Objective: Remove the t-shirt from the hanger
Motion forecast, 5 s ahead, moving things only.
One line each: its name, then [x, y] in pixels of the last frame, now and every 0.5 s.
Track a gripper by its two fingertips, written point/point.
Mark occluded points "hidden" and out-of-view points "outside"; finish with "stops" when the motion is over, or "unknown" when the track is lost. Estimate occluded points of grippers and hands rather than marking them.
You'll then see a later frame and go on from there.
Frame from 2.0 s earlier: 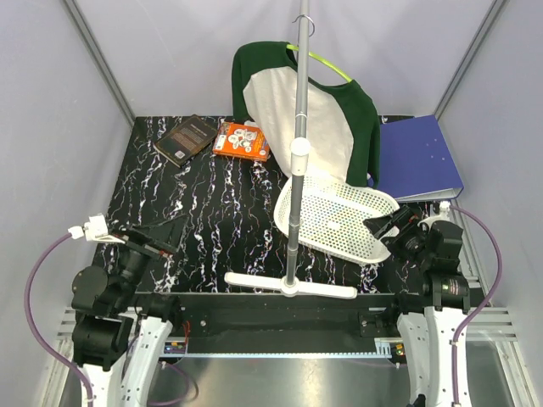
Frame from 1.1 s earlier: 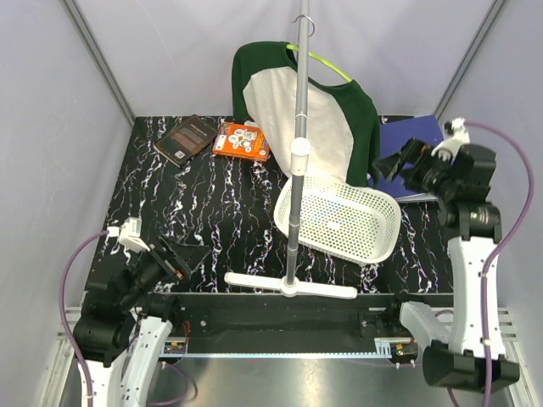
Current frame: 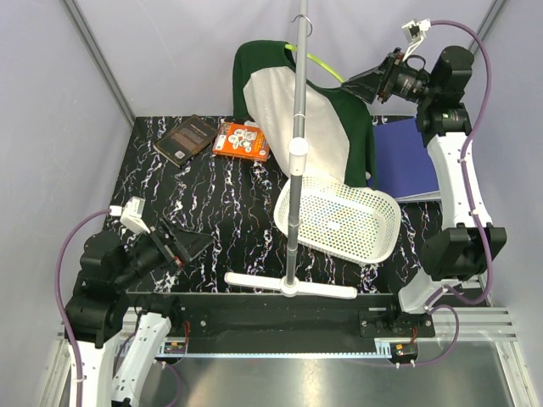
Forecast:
green and white t-shirt: [305, 119] [305, 116] [307, 109] [302, 98] [301, 101] [303, 123] [293, 147] [248, 181] [248, 181] [247, 181] [243, 183]
lime green hanger: [302, 68] [300, 65] [303, 59] [303, 46] [302, 43] [303, 65] [279, 105] [217, 160] [217, 161] stops
robot's left gripper: [195, 243]/[212, 236] [196, 242]/[212, 236] [197, 242]/[213, 236] [197, 242]/[213, 236] [196, 242]/[212, 236] [196, 241]/[212, 236] [192, 234]/[207, 231] [192, 191]/[203, 187] [201, 143]/[209, 142] [202, 141]/[213, 140] [214, 139]/[214, 139]
robot's right gripper: [341, 85]/[348, 81] [327, 92]/[330, 91] [324, 89]/[327, 87] [322, 74]/[323, 74] [322, 71]/[322, 73] [329, 85]/[328, 87] [295, 127]/[294, 129] [248, 174]/[248, 175] [247, 178]/[247, 179] stops

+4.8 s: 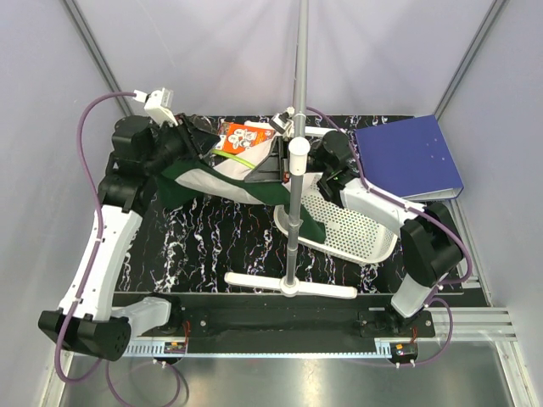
green and white t-shirt: [246, 181] [240, 185] [234, 190] [229, 195] [232, 197] [238, 200] [244, 205] [240, 209] [255, 203] [299, 173] [341, 141]
lime green hanger: [216, 161] [213, 166] [208, 170] [204, 174] [202, 179] [200, 181] [201, 178] [214, 163] [223, 160] [205, 199] [193, 224]
white perforated basket: [337, 219] [337, 219] [337, 219] [337, 219] [337, 219] [337, 219] [337, 219] [337, 219] [339, 219] [346, 220] [356, 221]
robot's left gripper: [214, 137]/[218, 137] [206, 142]/[206, 142] [185, 139]/[185, 139] [184, 143]/[184, 143] [183, 150]/[183, 150] [161, 162]/[161, 162] [159, 162]/[159, 162] [172, 147]/[172, 147] [181, 132]/[181, 132] [152, 186]/[152, 186] [150, 206]/[150, 206]
robot's right gripper: [245, 181]/[244, 181] [250, 177]/[255, 176] [283, 194]/[296, 184] [292, 184]/[300, 179] [298, 162]/[298, 162] [329, 167]/[329, 167] [335, 185]/[335, 185] [291, 169]/[291, 169] [284, 163]/[284, 163] [338, 99]/[339, 99] [376, 27]/[376, 27]

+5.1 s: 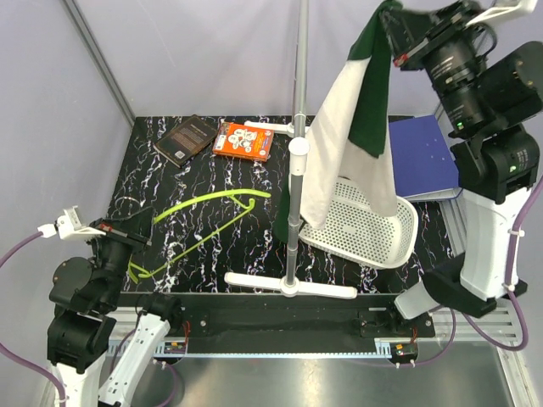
green and white t-shirt: [346, 136] [366, 133] [398, 135] [412, 162] [371, 146] [356, 153] [357, 183] [358, 211] [354, 220] stops
lime green hanger: [193, 225] [193, 230] [193, 231] [193, 231] [191, 230] [191, 230] [192, 231] [194, 232] [198, 235] [204, 236] [209, 233]
robot's left gripper: [150, 207]/[150, 207] [149, 213]/[149, 213] [150, 213]/[150, 213] [150, 213]/[150, 213] [147, 212]/[147, 212] [146, 212]/[146, 212] [148, 212]/[148, 212] [151, 212]/[151, 212] [160, 214]/[160, 214] [177, 207]/[177, 207] [189, 203]/[189, 203]
robot's right gripper: [386, 7]/[386, 7] outside outside outside [416, 14]/[416, 14] [411, 61]/[411, 61] [434, 113]/[434, 113] [368, 135]/[368, 135] [354, 220]/[354, 220] [340, 207]/[363, 219] [294, 220]/[305, 214]

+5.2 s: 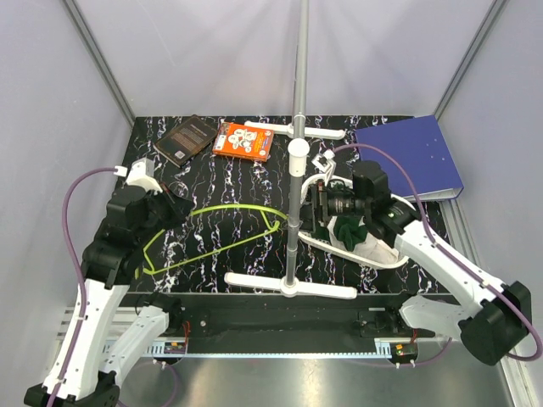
lime green hanger: [212, 231] [217, 231] [227, 229] [281, 165] [320, 92] [311, 64] [304, 52] [297, 53] [299, 52] [311, 57] [306, 58]
robot's left gripper: [192, 203]/[192, 203] [202, 201]/[202, 201] [201, 202]/[218, 197] [185, 220]/[202, 215] [189, 236]/[206, 231] [190, 238]/[207, 233] [191, 236]/[208, 231] [192, 236]/[210, 231] stops
robot's right gripper: [282, 225]/[291, 218] [273, 222]/[276, 218] [274, 227]/[274, 227] [314, 189]/[315, 189] [358, 127]/[358, 128] [356, 90]/[356, 91] [352, 76]/[353, 77] [347, 74]/[347, 74] [343, 69]/[344, 70] [349, 75]/[351, 83] [383, 95]/[411, 109]

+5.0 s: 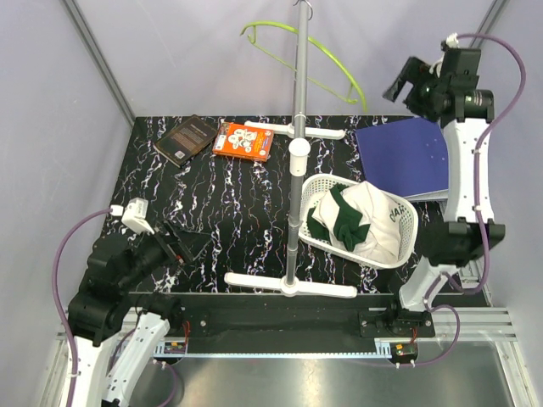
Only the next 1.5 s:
lime green hanger: [306, 58] [301, 56] [295, 57] [295, 59]
robot's left gripper: [191, 239]/[209, 235] [203, 227]/[224, 224] [219, 240]/[236, 244] [228, 251]/[241, 253]
robot's right gripper: [384, 95]/[411, 109] [337, 196]/[360, 206] [329, 243]/[335, 236] [332, 237]/[338, 239]

